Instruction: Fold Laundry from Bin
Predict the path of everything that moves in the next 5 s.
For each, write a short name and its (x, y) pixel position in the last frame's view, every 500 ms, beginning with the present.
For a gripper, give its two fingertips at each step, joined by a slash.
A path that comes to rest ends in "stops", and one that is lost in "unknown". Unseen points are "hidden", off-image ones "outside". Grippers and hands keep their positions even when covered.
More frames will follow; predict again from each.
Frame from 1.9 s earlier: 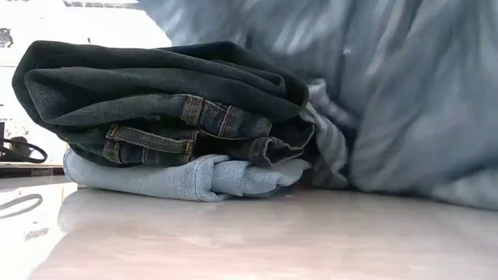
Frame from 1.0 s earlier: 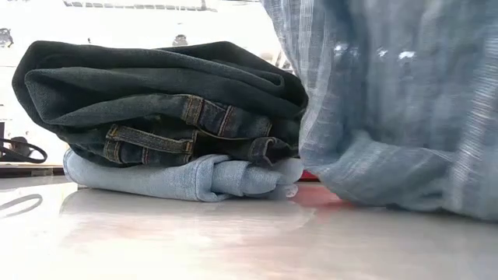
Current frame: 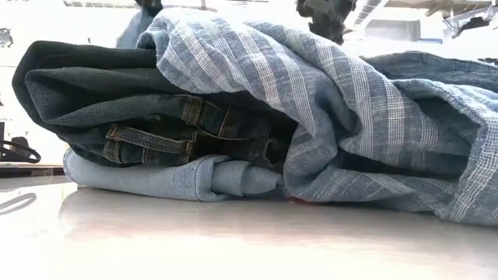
blue striped shirt: (346, 128) (346, 128) (346, 128) (346, 128) (347, 127) (351, 119) (354, 114) stops
robot's left gripper: (164, 26)/(164, 26) (164, 45)/(164, 45) (167, 47)/(167, 47) (173, 47)/(173, 47) (171, 48)/(171, 48) (143, 47)/(143, 47) (138, 32)/(143, 25) outside outside outside outside
robot's right gripper: (305, 69)/(306, 70) (349, 37)/(356, 48) (369, 94)/(379, 102) (360, 127)/(370, 135) (371, 125)/(372, 126) (382, 8)/(382, 8) outside outside outside outside outside

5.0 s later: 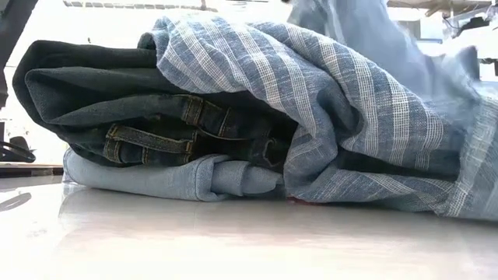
blue striped shirt: (352, 113) (328, 106) (303, 99) (284, 92) (288, 86) (307, 86) (327, 87) (366, 89) (257, 97) (239, 125) (226, 148)
robot's right gripper: outside outside (361, 59)/(366, 73) (354, 129)/(367, 128) (372, 43)/(372, 43) outside outside outside outside (402, 42)/(402, 42) (437, 70)/(421, 89)

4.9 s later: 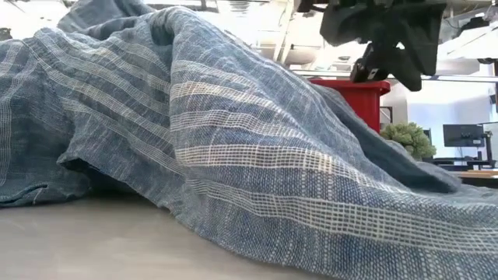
robot's left gripper: outside (89, 20)/(89, 20) (97, 21)/(97, 21) (83, 4)/(82, 3) (59, 17)/(59, 3) (94, 79)/(102, 73) (165, 60)/(168, 50) (220, 77)/(227, 70) (220, 95)/(226, 92) (200, 94)/(204, 94) (194, 82)/(194, 82)
robot's right gripper: (439, 77)/(425, 93) (395, 94)/(390, 112) (426, 175)/(421, 181) (458, 209)/(457, 210) (457, 210)/(458, 211) (445, 207)/(448, 210) (462, 207)/(467, 212) (461, 207)/(465, 212) (448, 206)/(452, 210) stops

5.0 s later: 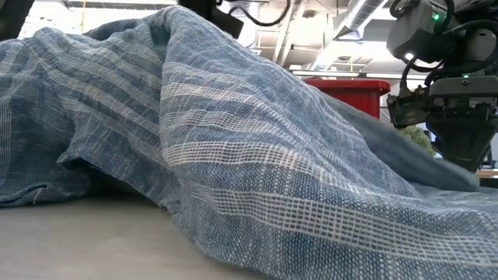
robot's left gripper: (194, 82)/(194, 82) (170, 3)/(170, 3) outside (127, 9)/(130, 8) outside (183, 41)/(190, 32) (183, 88)/(185, 80) (154, 91)/(154, 86) (135, 42)/(135, 42) (73, 33)/(73, 33) (55, 21)/(55, 21)
robot's right gripper: (451, 207)/(452, 210) (478, 196)/(477, 205) (384, 31)/(379, 56) (257, 53)/(257, 66) (246, 105)/(248, 111) (246, 105)/(249, 111) (246, 105)/(249, 111) (247, 105)/(249, 111) (252, 115)/(255, 120) (272, 113)/(275, 116) (287, 96)/(291, 99)

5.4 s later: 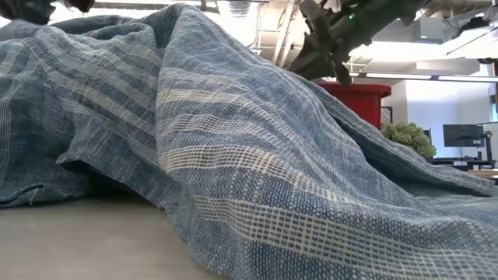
blue striped shirt: (224, 151) (224, 151) (224, 151) (224, 151) (224, 151) (224, 150) (225, 148) (236, 136) (262, 111) (288, 86) (280, 86)
robot's left gripper: (34, 36)/(34, 35) outside outside outside outside outside outside outside outside outside outside
robot's right gripper: (284, 84)/(288, 88) (348, 71)/(348, 81) outside outside outside outside outside outside outside outside outside

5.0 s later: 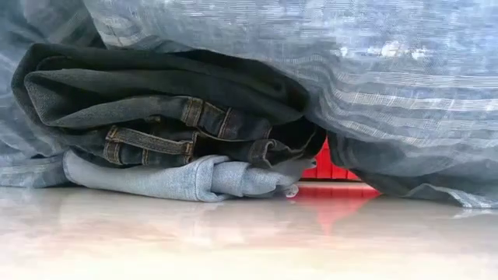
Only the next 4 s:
blue striped shirt: (280, 86) (280, 89) (272, 101) (243, 108) (228, 118) (226, 121) (226, 123) (230, 128) (230, 128)
robot's left gripper: outside outside outside outside outside outside outside (47, 6)/outside (73, 44)/(64, 39)
robot's right gripper: outside outside (455, 49)/(455, 49) (428, 106)/(428, 106) (408, 105)/(416, 112) (316, 25)/(322, 43) (263, 63)/(271, 79) stops

